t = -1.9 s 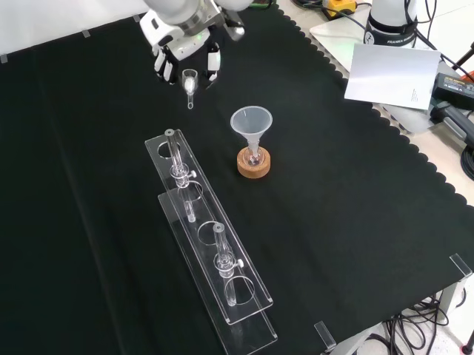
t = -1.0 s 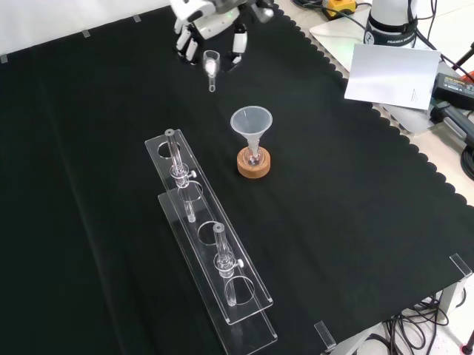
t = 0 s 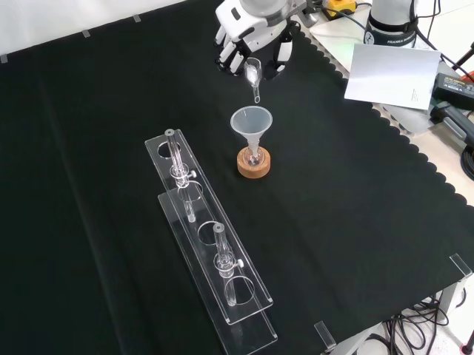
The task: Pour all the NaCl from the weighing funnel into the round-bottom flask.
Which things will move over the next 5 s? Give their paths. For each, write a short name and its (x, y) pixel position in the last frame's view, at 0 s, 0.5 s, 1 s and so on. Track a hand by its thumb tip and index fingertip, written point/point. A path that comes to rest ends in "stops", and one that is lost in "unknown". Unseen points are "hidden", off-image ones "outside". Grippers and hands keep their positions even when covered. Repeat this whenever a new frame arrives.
glass weighing funnel: (253, 77) (251, 75) (248, 74) (248, 76) (251, 83) (253, 91) (251, 89) (249, 88) (247, 89) stops
five-fingered robot hand: (267, 75)/(243, 71) (265, 73)/(240, 70) (263, 72)/(238, 68) (262, 74)/(237, 71) (264, 80)/(240, 79) (267, 87)/(243, 87) (265, 84)/(241, 85) (263, 84)/(239, 85) (261, 84)/(237, 85) stops

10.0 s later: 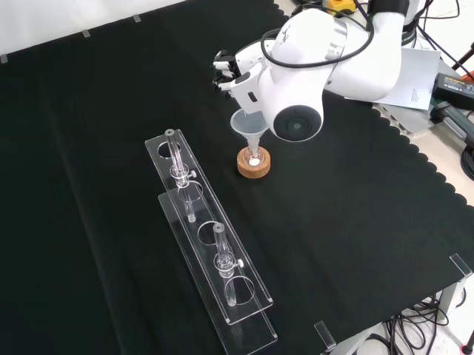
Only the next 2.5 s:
glass weighing funnel: (245, 91) (249, 90) (251, 90) (248, 89) (246, 85) (241, 75)
five-fingered robot hand: (258, 87)/(236, 89) (263, 85)/(239, 87) (264, 86)/(241, 87) (262, 85)/(238, 84) (261, 80)/(236, 79) (257, 72)/(232, 70)

